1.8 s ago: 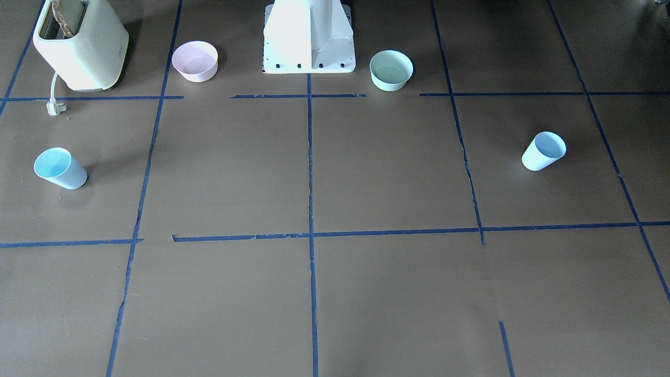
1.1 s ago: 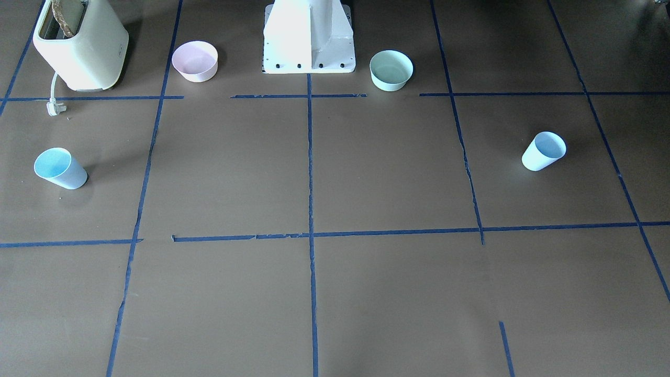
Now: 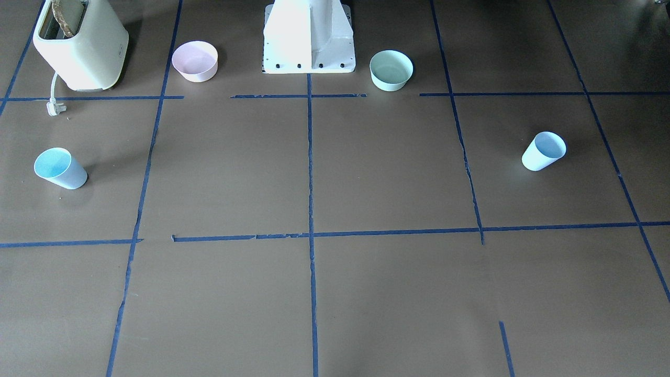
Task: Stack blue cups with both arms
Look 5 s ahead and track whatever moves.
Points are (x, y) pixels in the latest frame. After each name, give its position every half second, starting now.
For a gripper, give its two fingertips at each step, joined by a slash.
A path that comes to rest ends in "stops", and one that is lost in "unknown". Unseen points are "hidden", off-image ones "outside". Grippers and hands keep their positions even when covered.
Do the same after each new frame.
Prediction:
pale blue cup: (543, 151) (543, 151) (543, 151) (543, 151) (543, 151) (543, 151) (543, 151) (507, 155) (432, 164) (357, 173) (310, 178)
robot's left gripper: outside outside/(647, 157) (627, 141)/(590, 139) (595, 144)/(560, 145) (588, 145)/(554, 147) (584, 149)/(551, 149) (575, 151)/(549, 151) (541, 148)/(539, 148) (443, 163)/(442, 163) (342, 179)/(340, 179) (324, 174)/(322, 174)

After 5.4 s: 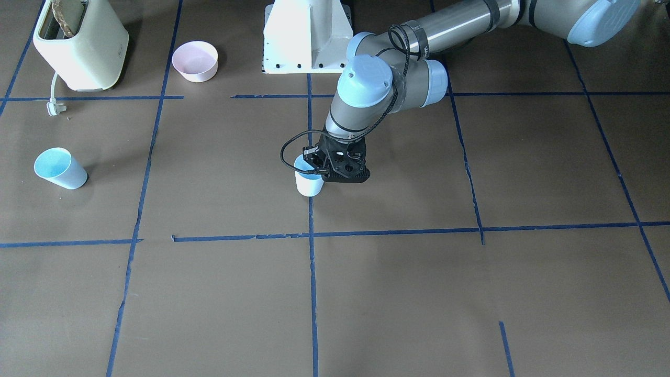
blue cup: (60, 169) (60, 169) (60, 169) (60, 169) (60, 169) (60, 169) (72, 163) (126, 159) (220, 157) (296, 157) (303, 161)
robot's left gripper: (324, 172)/(323, 172) (329, 172)/(323, 172) (342, 165)/(308, 164) (355, 170)/(317, 168) (357, 168)/(320, 167) (361, 165)/(324, 163) (369, 159)/(331, 156) (391, 158)/(352, 153) (431, 162)/(392, 158) (435, 163)/(397, 160) (435, 163)/(397, 159)
robot's right gripper: outside outside (14, 170)/outside (47, 150)/(8, 156) (55, 153)/(17, 159) (60, 158)/(25, 163) (57, 164)/(52, 165) (99, 163)/(98, 163) (225, 152)/(224, 153) (286, 155)/(285, 155) (291, 161)/(289, 161)

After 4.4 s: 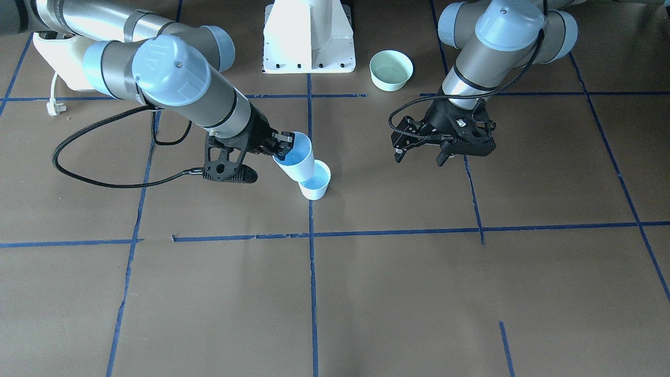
blue cup: (294, 156) (302, 160) (308, 165) (310, 171) (313, 176) stops
robot's left gripper: (435, 163)/(397, 159) (435, 163)/(397, 160) (435, 163)/(397, 159) (434, 162)/(396, 158) (434, 162)/(396, 158) (459, 169)/(420, 163) (597, 184)/(554, 173) outside outside outside outside
robot's right gripper: (281, 155)/(279, 155) (290, 160)/(289, 160) (293, 161)/(291, 161) (294, 159)/(292, 159) (299, 157)/(290, 157) (265, 165)/(233, 164) (122, 187)/(82, 189) outside outside outside outside

